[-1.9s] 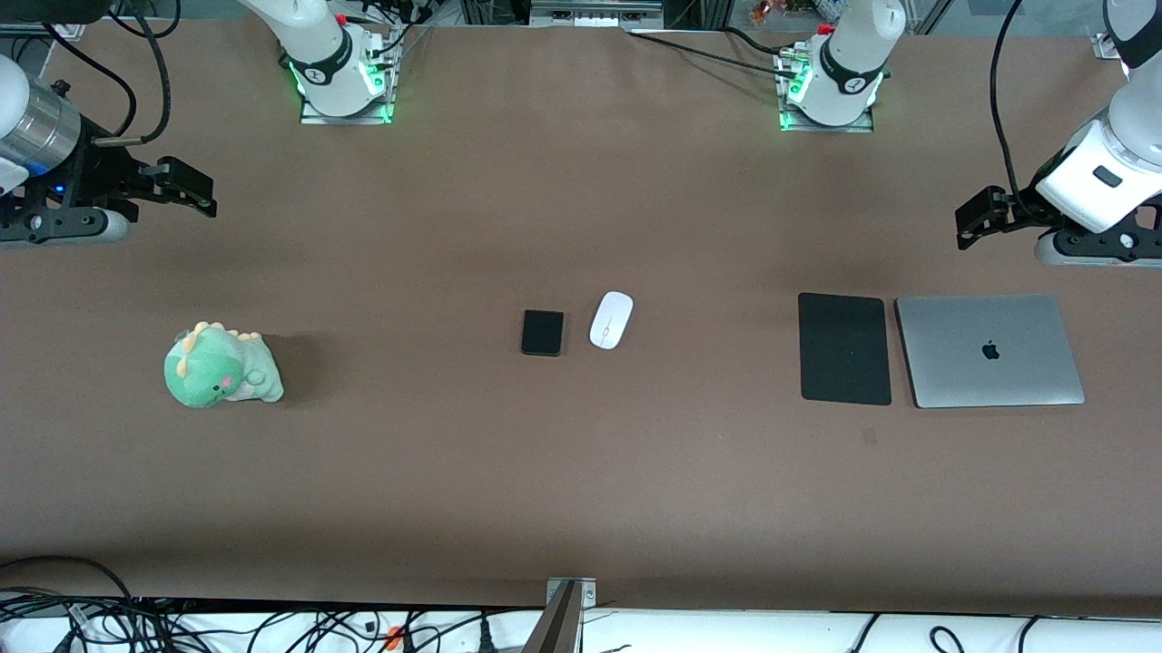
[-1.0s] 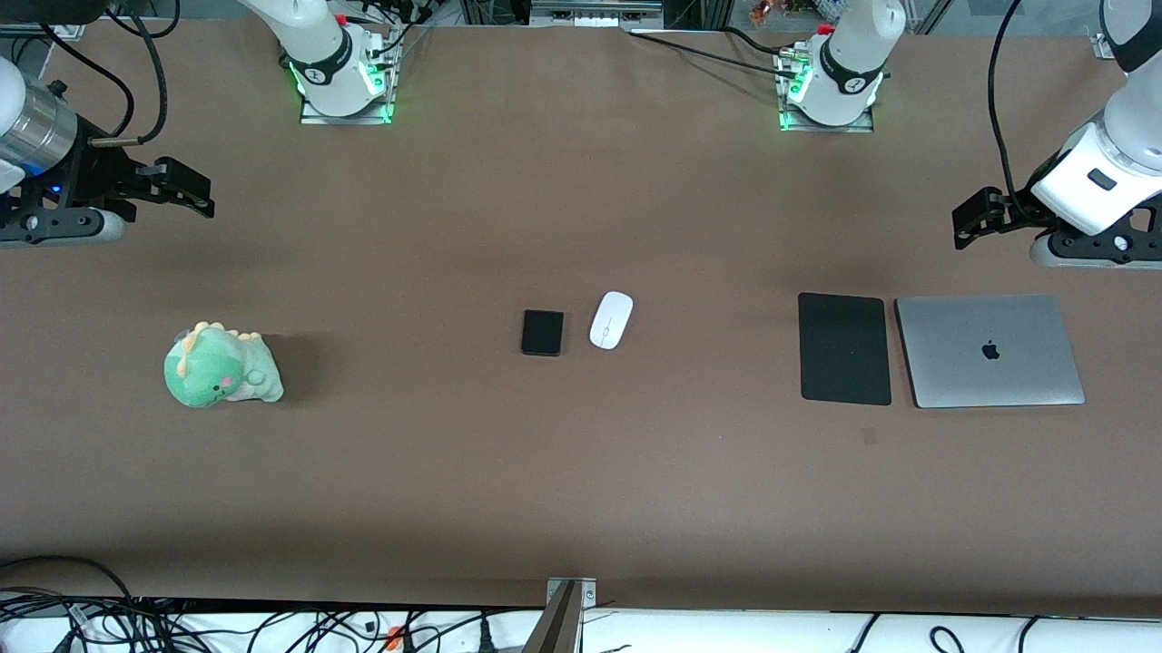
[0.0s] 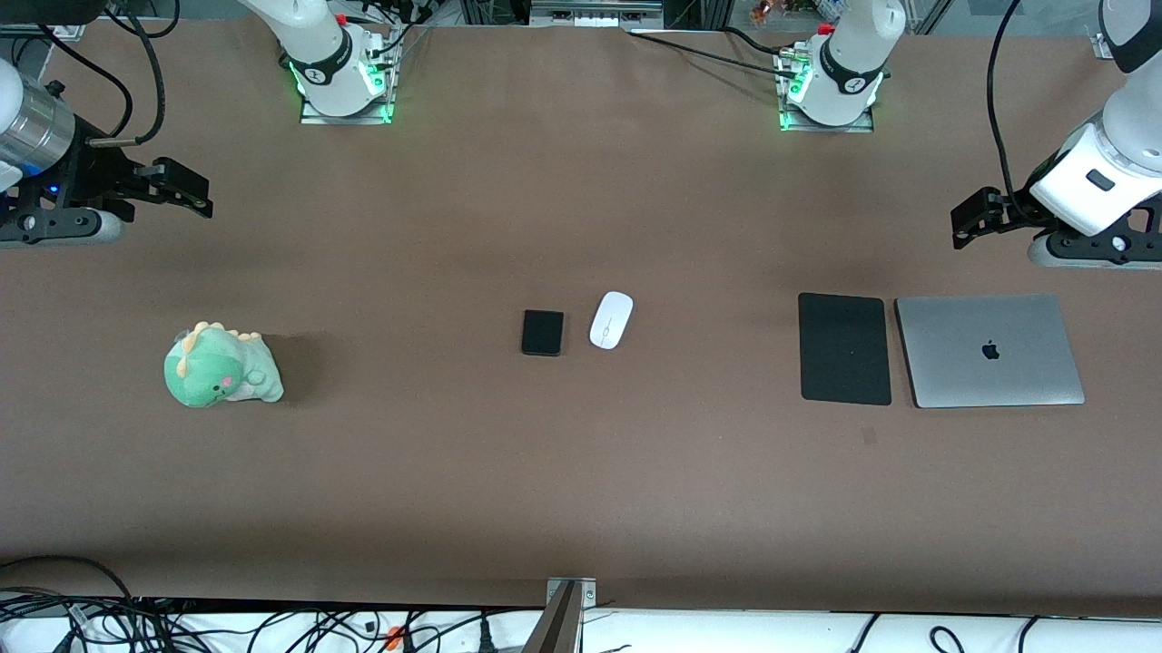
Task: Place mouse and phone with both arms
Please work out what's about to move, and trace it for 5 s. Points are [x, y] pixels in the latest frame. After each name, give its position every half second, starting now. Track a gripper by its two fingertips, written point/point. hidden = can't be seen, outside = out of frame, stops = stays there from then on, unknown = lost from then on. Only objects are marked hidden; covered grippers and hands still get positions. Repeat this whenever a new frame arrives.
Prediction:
robot's left gripper: [957, 242]/[1031, 244] [948, 246]/[1021, 249] [923, 247]/[994, 253] [797, 275]/[858, 291] [667, 297]/[720, 314] [612, 306]/[655, 329] [583, 314]/[623, 338] [588, 317]/[621, 337] [608, 320]/[635, 334] [719, 305]/[755, 311] [847, 335]/[884, 339]
robot's right gripper: [137, 217]/[209, 213] [137, 217]/[209, 213] [137, 218]/[210, 214] [169, 251]/[237, 248] [215, 286]/[277, 286] [253, 308]/[312, 306] [254, 308]/[313, 306] [265, 305]/[323, 303] [273, 302]/[331, 300] [348, 307]/[403, 309] [475, 296]/[525, 299]

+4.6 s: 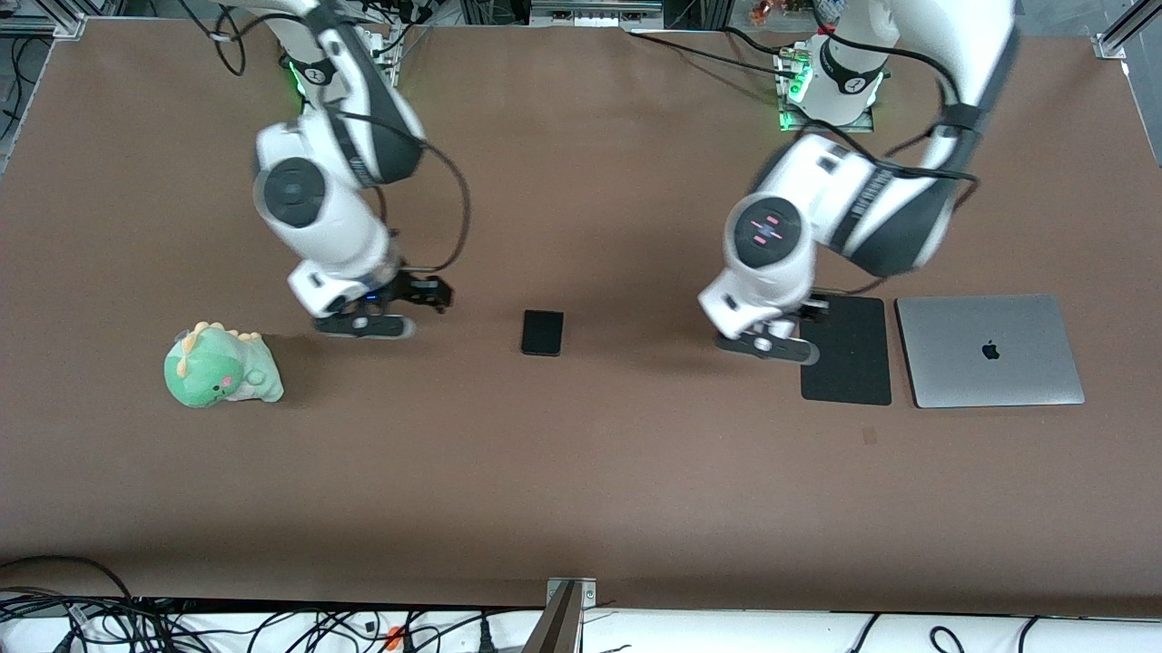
small black phone: [541, 332] [541, 332] [541, 332] [541, 332] [541, 332] [525, 343] [441, 361] [354, 361] stops
robot's left gripper: [757, 312]/[795, 316] [854, 342]/[889, 345] [844, 356]/[875, 359] [834, 353]/[880, 359] [868, 343]/[930, 352] [953, 312]/[1029, 313] [967, 282]/[1043, 288] [996, 256]/[1072, 261] [970, 238]/[1045, 246] stops
robot's right gripper: [388, 305]/[441, 308] [489, 299]/[538, 301] [514, 318]/[561, 321] [517, 321]/[563, 324] [521, 319]/[566, 323] [511, 332]/[549, 334] [418, 353]/[460, 352] [333, 353]/[373, 350] [335, 351]/[375, 348] [309, 333]/[362, 331] [230, 244]/[295, 243]

